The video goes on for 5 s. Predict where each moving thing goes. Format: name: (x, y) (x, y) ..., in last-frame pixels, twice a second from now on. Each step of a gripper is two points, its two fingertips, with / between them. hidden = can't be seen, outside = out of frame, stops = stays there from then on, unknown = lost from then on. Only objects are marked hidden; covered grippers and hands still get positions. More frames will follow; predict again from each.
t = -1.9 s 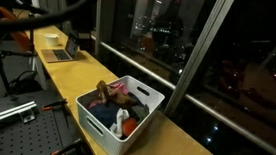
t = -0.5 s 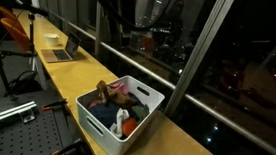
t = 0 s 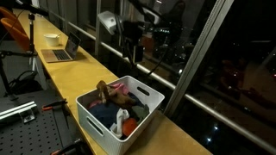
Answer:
brown plush toy: (115, 95) (115, 95) (113, 98) (115, 84) (118, 71) (115, 53) (103, 37) (95, 51) (90, 77) (88, 96) (88, 96)
gripper: (134, 68)/(125, 58) (129, 93)/(124, 82) (123, 109)/(118, 98) (123, 112)/(120, 104) (128, 96)/(127, 94) (127, 57)/(125, 56) (113, 43)/(112, 42) (107, 55)/(104, 53) (113, 61)/(103, 53) (131, 88)/(115, 78) (142, 120)/(121, 113)

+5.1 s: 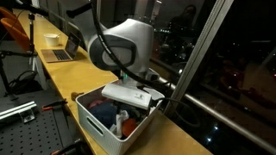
navy blue garment: (113, 109) (113, 109) (113, 112) (115, 113) (117, 114) (112, 101) (107, 88) (103, 75) (99, 62) (95, 49) (93, 59)
white sock: (119, 123) (119, 123) (119, 124) (120, 125) (120, 125) (112, 103) (103, 82) (96, 61) (93, 47) (90, 33) (88, 45)
red plush radish with green leaves: (133, 122) (133, 122) (133, 123) (134, 123) (133, 124) (131, 126) (130, 127) stops
gripper: (140, 120)/(120, 114) (127, 111)/(109, 107) (126, 119)/(109, 115) (126, 122)/(113, 118) (122, 124)/(117, 122) (113, 116)/(109, 114) (106, 92)/(102, 90) (98, 55)/(94, 54) (89, 30)/(86, 29) (91, 29)/(89, 28) (92, 47)/(89, 46)

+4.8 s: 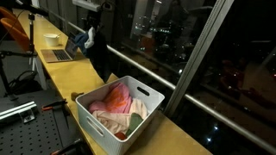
navy blue garment: (96, 53) (88, 67) (81, 86) stops
white sock: (90, 38) (84, 56) (74, 82) stops
gripper: (94, 39)/(91, 38) (89, 55)/(86, 53) (92, 57)/(83, 51) (107, 62)/(96, 56) (125, 76)/(112, 70) (132, 85)/(118, 79) (134, 92)/(120, 86) (134, 102)/(120, 96) (131, 111)/(119, 104) (130, 118)/(120, 112) (128, 115)/(125, 113)

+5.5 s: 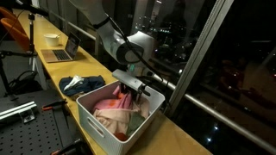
pink and orange garment: (116, 101) (118, 81) (111, 42) (94, 12) (81, 2) (87, 18) (90, 41) (82, 58) (73, 73) (72, 75) (72, 75)
peach cloth: (121, 116) (122, 105) (122, 77) (111, 45) (99, 34) (102, 47) (104, 63) (103, 70) (100, 77) stops
pale grey cloth: hidden (116, 95) (110, 57) (97, 26) (84, 15) (87, 32) (89, 53) (85, 66) (79, 77) stops
gripper: (127, 102)/(127, 102) (129, 79)/(129, 79) (123, 39)/(123, 39) (110, 8)/(110, 8) outside (98, 17)/(98, 17) (101, 40)/(101, 40) (95, 50)/(95, 50) (93, 52)/(89, 49) (103, 54)/(94, 47) (116, 63)/(104, 57)

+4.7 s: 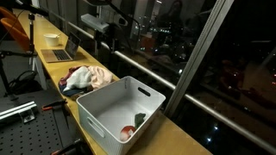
red plush radish with green leaves: (132, 129) (132, 129) (132, 129) (132, 129) (132, 129) (134, 130) (136, 131) stops
gripper: (110, 57)/(99, 50) (118, 72)/(104, 65) (122, 90)/(105, 84) (132, 107)/(114, 101) (144, 117)/(126, 111) (145, 123)/(128, 117) (147, 124)/(129, 119) (144, 126)/(125, 123) (138, 121)/(116, 121) (137, 105)/(118, 107) (139, 115)/(120, 117)

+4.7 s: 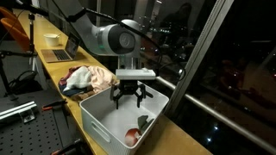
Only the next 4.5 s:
red plush radish with green leaves: (137, 132) (137, 132) (137, 132) (137, 132) (137, 133) (138, 133) (134, 106) (126, 83) (113, 73) (101, 62)
gripper: (138, 107)/(119, 109) (137, 117)/(118, 118) (136, 125)/(118, 127) (145, 130)/(127, 133) (142, 136)/(125, 138) (139, 137)/(132, 138) (135, 108)/(132, 108) (124, 65)/(121, 65) (105, 40)/(102, 40) (99, 50)/(96, 50)

